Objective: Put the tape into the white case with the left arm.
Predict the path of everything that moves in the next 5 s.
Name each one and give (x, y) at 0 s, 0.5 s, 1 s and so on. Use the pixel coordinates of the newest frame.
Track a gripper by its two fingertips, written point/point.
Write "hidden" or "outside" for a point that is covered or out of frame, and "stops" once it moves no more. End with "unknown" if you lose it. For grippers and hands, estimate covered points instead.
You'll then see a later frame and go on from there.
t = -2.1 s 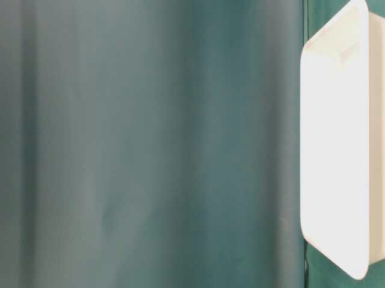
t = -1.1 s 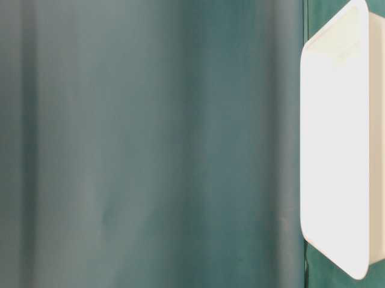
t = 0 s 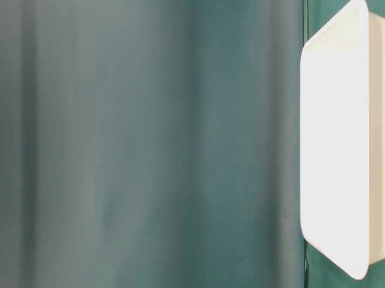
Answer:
robot's left gripper: outside (235, 275)/outside (261, 252)/(277, 287) (266, 257)/outside outside outside outside outside outside outside outside

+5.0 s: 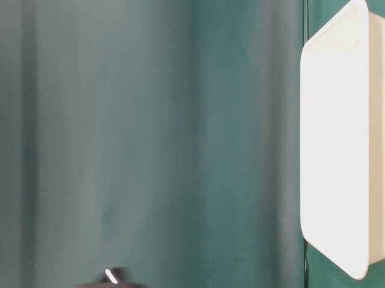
yellow tape roll: hidden hidden (329, 214) (328, 169) (335, 146) (340, 141) (353, 137) stops
robot's left gripper: outside outside (308, 201)/(315, 204) (310, 160)/(317, 160) (306, 142)/(314, 141) (314, 139)/(323, 137) (293, 148)/(323, 143) (251, 161)/(277, 166) (248, 177)/(273, 200) (243, 224)/(266, 278) (249, 231)/outside

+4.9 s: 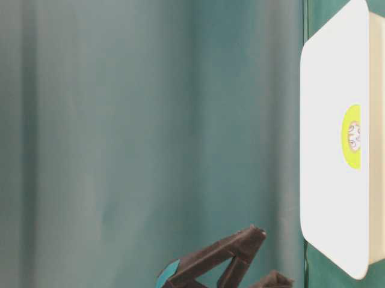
teal tape roll: hidden hidden hidden hidden hidden hidden hidden hidden hidden (330, 287) (320, 235)
robot's left gripper: (249, 230)/(270, 287) (292, 266)/outside outside outside outside outside outside outside outside outside (303, 221)/(310, 225)

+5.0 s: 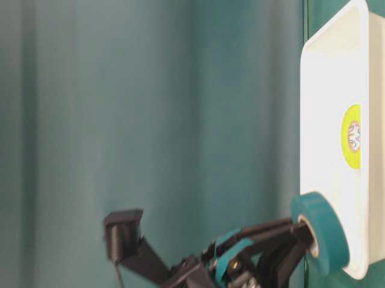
teal tape roll: (320, 233) (318, 194) (335, 195) (356, 200) stops
robot's left gripper: (303, 220)/(311, 223) (302, 189)/(309, 189) (314, 191)/(322, 191) (311, 202)/(341, 204) (268, 193)/(294, 201) (239, 207)/(265, 232) (206, 254)/(222, 287) (215, 284)/outside (218, 283)/outside (241, 233)/(261, 264) (243, 185)/(265, 204)

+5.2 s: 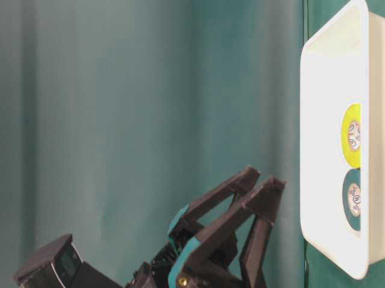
robot's left gripper: (247, 172)/(270, 187) (270, 167)/(299, 181) (325, 158)/(366, 171) (352, 151)/outside (376, 146)/outside (383, 138)/outside outside outside outside outside (326, 142)/(339, 149)

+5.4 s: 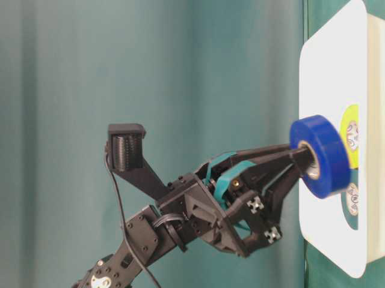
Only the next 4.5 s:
blue tape roll: (320, 157) (304, 144) (312, 136) (332, 130) stops
robot's left gripper: (298, 145)/(308, 149) (286, 136)/(294, 136) (285, 136)/(294, 135) (279, 136)/(305, 133) (275, 148)/(302, 150) (272, 176)/(300, 193) (240, 228)/(261, 260) outside outside (244, 255)/outside

